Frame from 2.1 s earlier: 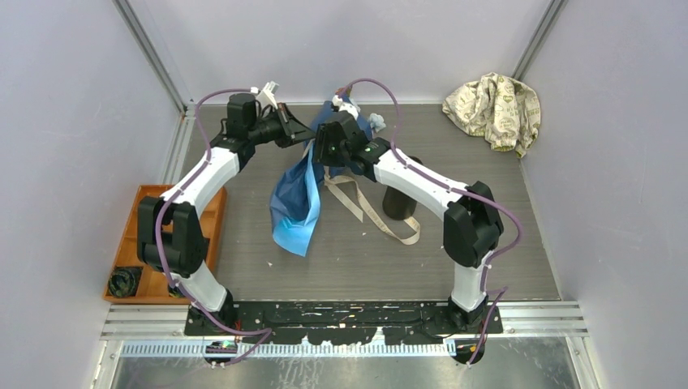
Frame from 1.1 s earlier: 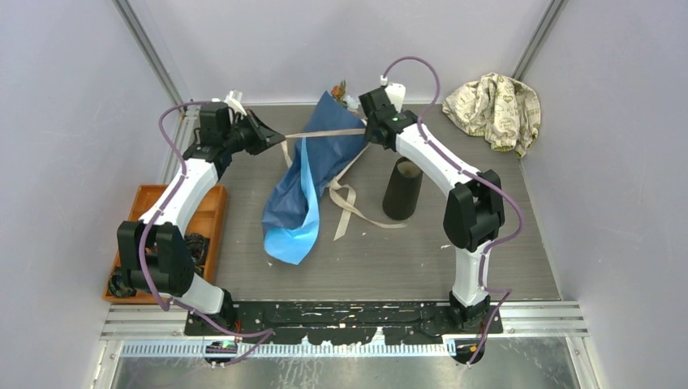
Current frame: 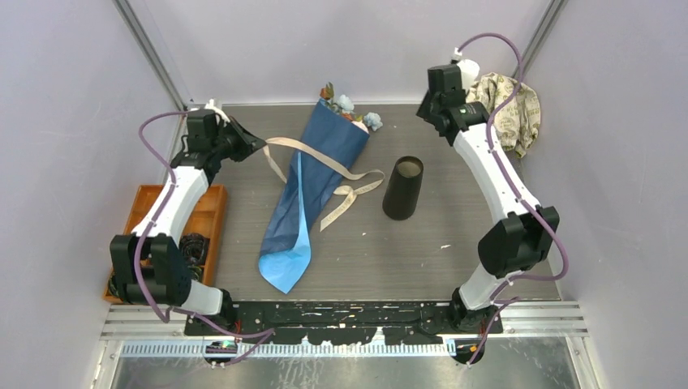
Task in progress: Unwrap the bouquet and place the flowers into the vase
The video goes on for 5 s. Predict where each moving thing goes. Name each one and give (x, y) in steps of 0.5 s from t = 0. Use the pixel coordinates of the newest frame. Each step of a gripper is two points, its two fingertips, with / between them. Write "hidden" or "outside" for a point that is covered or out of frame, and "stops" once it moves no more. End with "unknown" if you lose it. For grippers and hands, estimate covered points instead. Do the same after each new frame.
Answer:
blue wrapping paper: (307, 193) (306, 196) (306, 198) (309, 203) (312, 204) (314, 205) (315, 206) (316, 206) (316, 206) (303, 184) (299, 192)
beige ribbon: (329, 174) (282, 157) (239, 178) (258, 208) (262, 215) (271, 219) (274, 220) (275, 219) (275, 218) (295, 231) (300, 257)
robot's left gripper: (263, 143)/(264, 142) (213, 112)/(214, 112) (153, 129)/(155, 128) (146, 153)/(152, 148) (236, 162)/(247, 156) (301, 170)/(312, 169) (336, 199)/(350, 202) (336, 205)/(352, 212) (333, 195)/(333, 195) (257, 161)/(257, 161) (214, 193)/(214, 192)
robot's right gripper: (429, 110)/(442, 116) (380, 115)/(397, 118) (345, 141)/(361, 140) (329, 152)/(344, 151) (333, 196)/(347, 194) (358, 223)/(372, 221) (374, 227)/(387, 227) (380, 210)/(395, 212) (380, 213)/(395, 214) (366, 199)/(381, 199) (333, 188)/(349, 186)

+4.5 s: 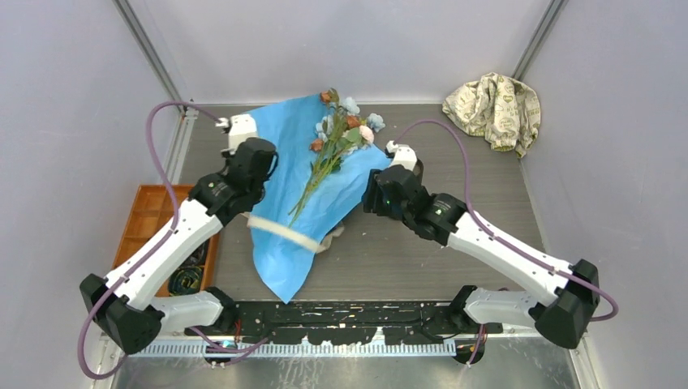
blue wrapping paper: (302, 183) (299, 192) (296, 202) stops
beige ribbon: (297, 232) (300, 259) (303, 286) (303, 286) (303, 286) (303, 286) (301, 288) (297, 295) (292, 302) stops
pink flower stem: (339, 160) (335, 166) (331, 172) (331, 172) (331, 172) (330, 171) (329, 160) (336, 132) (343, 104) (429, 55) (435, 56)
two-bloom orange rose stem: (329, 144) (325, 148) (320, 153) (320, 153) (320, 153) (320, 152) (318, 151) (315, 152) stops
pale blue flower stem: (337, 145) (332, 148) (328, 151) (328, 152) (328, 152) (327, 152) (324, 152) (319, 152) (314, 152) stops
robot's left gripper: (249, 164)/(249, 164) (214, 194)/(215, 193) (209, 196)/(219, 190) (211, 183)/(222, 177) (241, 197)/(251, 193) (242, 201)/(251, 197) (244, 203)/(253, 199) (245, 204)/(254, 200) (247, 204)/(257, 200) (258, 203)/(268, 199) (259, 203)/(268, 200)
robot's right gripper: (364, 198)/(379, 198) (333, 189)/(348, 187) (321, 176)/(335, 175) (323, 165)/(333, 165) (324, 176)/(333, 176) (323, 178)/(331, 178) (325, 179)/(326, 179) (334, 181)/(335, 181) (331, 143)/(332, 143) (418, 80)/(420, 80) (414, 79)/(416, 79)

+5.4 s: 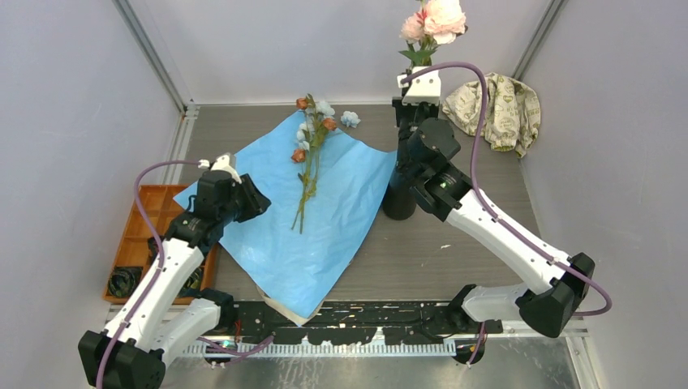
pink flower stem: (428, 64) (430, 91) (439, 119) (451, 139) stops
robot's left gripper: (259, 204)/(268, 201) (264, 204)/(273, 201) (271, 205)/(280, 202) (288, 195)/(298, 193) (301, 163)/(312, 161) (310, 156)/(318, 155) (320, 154)/(328, 154) (312, 158)/(321, 158) (316, 162)/(324, 161) (320, 162)/(321, 162) (321, 154)/(322, 153)
robot's right gripper: (420, 85)/(422, 85) (419, 120)/(421, 120) (411, 131)/(436, 133) (417, 147)/(442, 150) (421, 154)/(444, 154) (414, 166)/(434, 164) (409, 171)/(429, 170) (411, 172)/(431, 171) (410, 175)/(430, 173) stops

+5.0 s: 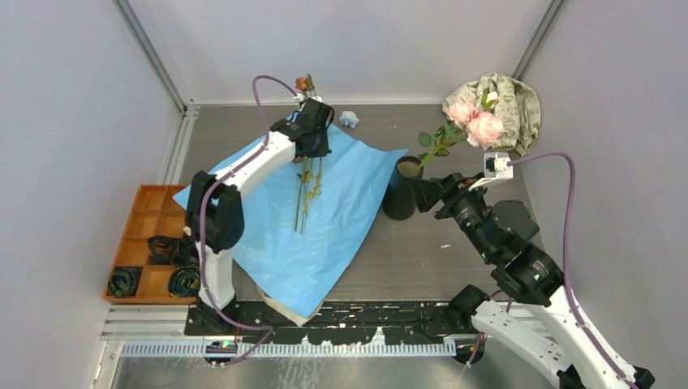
two-bloom orange rose stem: (314, 140) (332, 157) (338, 119) (355, 67) (392, 54) (425, 62) (431, 68) (421, 96) (412, 120) (402, 128) (399, 130)
robot's left gripper: (322, 153)/(323, 153) (343, 169)/(344, 169) (347, 133)/(348, 133) (365, 82)/(365, 82) (413, 76)/(413, 77) (447, 96)/(448, 97) (453, 87)/(454, 87) (437, 136)/(437, 137) (425, 155)/(426, 155) (416, 161)/(423, 164) (405, 163)/(421, 172)
robot's right gripper: (408, 178)/(427, 178) (407, 179)/(426, 179) (407, 180)/(426, 180) (413, 183)/(431, 183) (426, 185)/(446, 185) (450, 190)/(471, 190) (451, 191)/(473, 191) (451, 191)/(474, 191) (451, 191)/(474, 191) (446, 191)/(469, 191) (443, 191)/(467, 191)

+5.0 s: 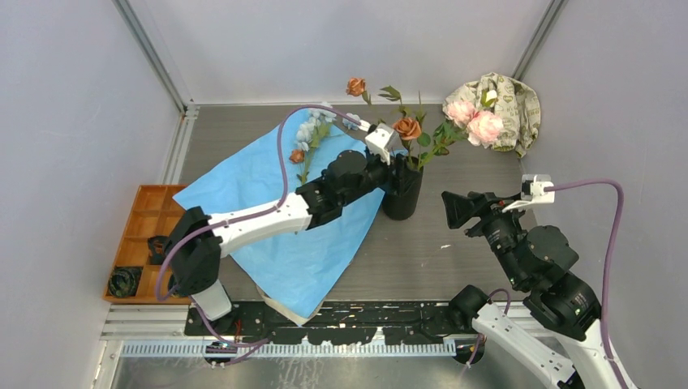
single orange rose: (302, 181) hidden (302, 181) (302, 181) (302, 181) (302, 181) (302, 181) (300, 182) (309, 191) hidden (303, 220)
pale blue flower stem: (313, 153) (313, 153) (313, 153) (313, 153) (313, 153) (313, 153) (313, 153) (302, 151) (313, 157) (314, 186) (319, 192)
robot's left gripper: (404, 162)/(419, 172) (330, 155)/(349, 159) (285, 162)/(299, 158) (236, 170)/(250, 162) (169, 186)/(182, 174) (182, 193)/(196, 183) (188, 192)/(203, 183) (186, 194)/(201, 185) (187, 195)/(202, 186) (191, 196)/(205, 187) (195, 196)/(209, 188)
robot's right gripper: (442, 191)/(466, 191) (417, 175)/(442, 172) (323, 173)/(351, 156) (297, 205)/(319, 192) (269, 199)/(287, 192) (303, 182)/(320, 178) (295, 182)/(310, 179) (302, 183)/(305, 183) (310, 188)/(311, 188) (312, 220)/(313, 220) (319, 215)/(326, 213)

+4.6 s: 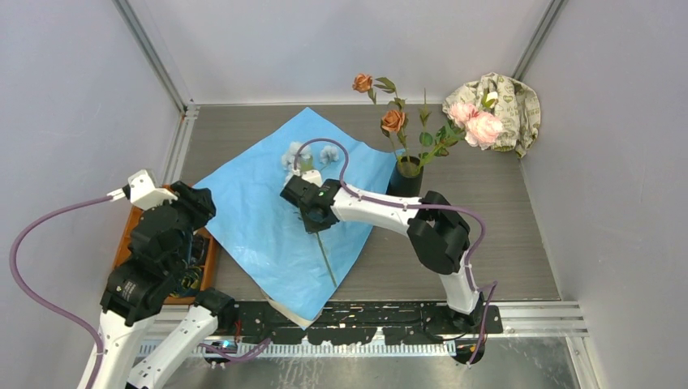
single orange rose: hidden (303, 220) (303, 220) (303, 220) (300, 213) (300, 177) (375, 111) (412, 108) (413, 126) (410, 148) (409, 166)
robot's left gripper: (193, 196)/(207, 188) (195, 196)/(209, 188) (198, 198)/(213, 190) (198, 198)/(213, 190) (197, 199)/(212, 191) (193, 199)/(209, 191) (206, 197)/(221, 189) (216, 196)/(229, 189) (219, 197)/(233, 190) (224, 197)/(237, 190) (237, 198)/(250, 192)
robot's right gripper: (316, 228)/(319, 227) (318, 209)/(328, 206) (306, 206)/(314, 203) (302, 217)/(308, 214) (303, 214)/(303, 214) (290, 176)/(290, 176) (372, 118)/(372, 118) (414, 111)/(414, 111) (414, 132)/(414, 132) (409, 154)/(411, 155) (403, 162)/(418, 164)

